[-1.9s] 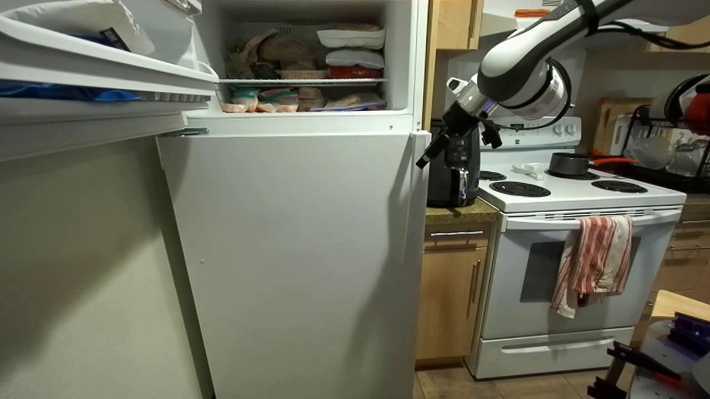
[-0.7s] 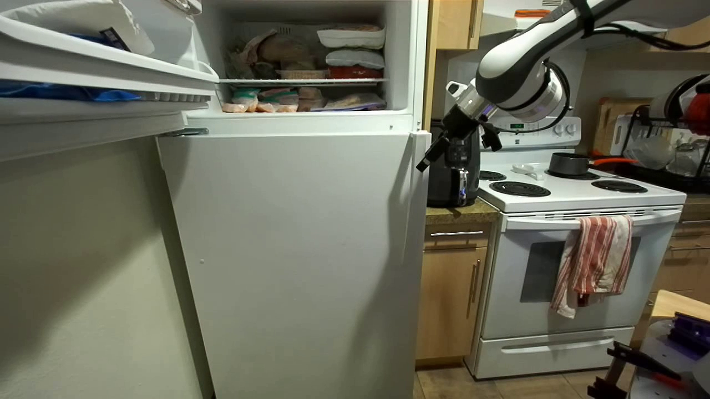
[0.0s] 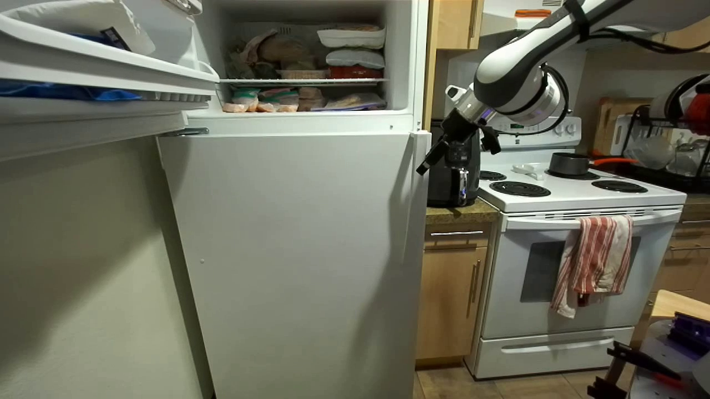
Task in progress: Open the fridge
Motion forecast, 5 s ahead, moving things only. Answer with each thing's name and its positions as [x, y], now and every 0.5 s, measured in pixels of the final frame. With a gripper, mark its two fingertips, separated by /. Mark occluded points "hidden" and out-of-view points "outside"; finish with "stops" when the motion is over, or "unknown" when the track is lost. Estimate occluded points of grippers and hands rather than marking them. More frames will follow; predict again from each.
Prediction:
gripper: [424, 163]/[419, 173] [424, 168]/[418, 178] [424, 169]/[418, 175] [425, 175]/[422, 181] [421, 177]/[420, 185] [413, 181]/[411, 188] [412, 181]/[410, 189] [411, 181]/[410, 190] [411, 181]/[409, 191] [410, 183]/[408, 194] [407, 203]/[410, 217]

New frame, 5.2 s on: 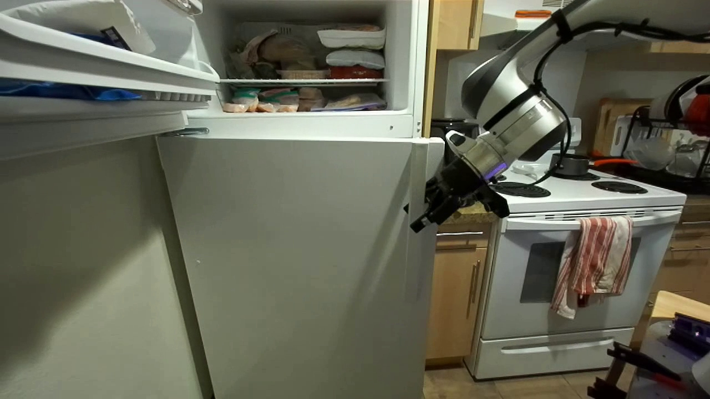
gripper: [405, 213]/[412, 229] [402, 223]/[412, 244] [402, 226]/[413, 250] [410, 220]/[421, 249] [432, 227]/[446, 260] [455, 225]/[464, 257] [488, 196]/[487, 219] [448, 148]/[443, 166] [424, 148]/[415, 160] [423, 157]/[412, 163] [423, 159]/[411, 163]

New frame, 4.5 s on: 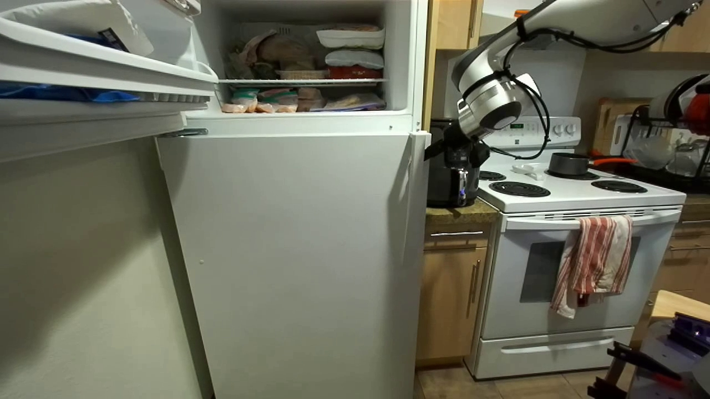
white fridge door: [297, 266] [298, 267] [299, 267] [301, 268] [302, 270] [300, 272] [285, 277] [270, 281] [225, 285] [210, 286] [210, 286]
gripper: [423, 157]/[412, 163] [423, 159]/[411, 164] [426, 165]/[415, 170] [428, 171]/[419, 179] [423, 188]/[418, 200] [413, 204]/[416, 221] [386, 231]/[411, 255] [346, 257]/[395, 287] [294, 278]/[350, 319] [277, 272]/[332, 317] [276, 270]/[329, 314]

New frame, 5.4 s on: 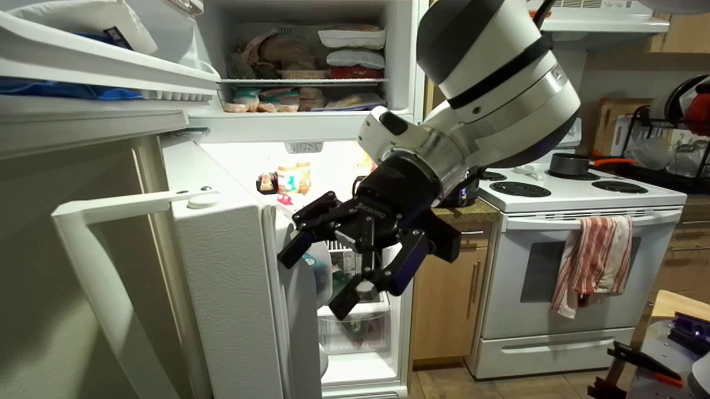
white fridge door: [213, 286] [231, 285] [248, 284] [263, 282] [272, 280] [278, 279] [278, 279] [270, 281] [217, 285] [155, 286] [133, 283]
gripper: [281, 267]/[332, 312] [358, 202]/[389, 230] [403, 217]/[424, 243] [414, 238]/[427, 266] [393, 234]/[402, 263] [368, 242]/[375, 273] [359, 249]/[367, 282] [344, 257]/[353, 292] [317, 270]/[325, 309] [294, 256]/[299, 295] [272, 219]/[271, 255]

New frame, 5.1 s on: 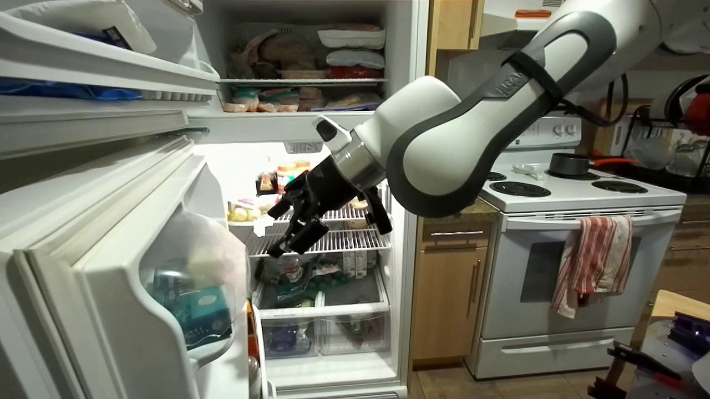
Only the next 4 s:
gripper: [272, 218]/[271, 253] [305, 202]/[307, 229] [362, 195]/[367, 214] [395, 196]/[403, 213] [424, 188]/[430, 203] [442, 177]/[447, 190] stops

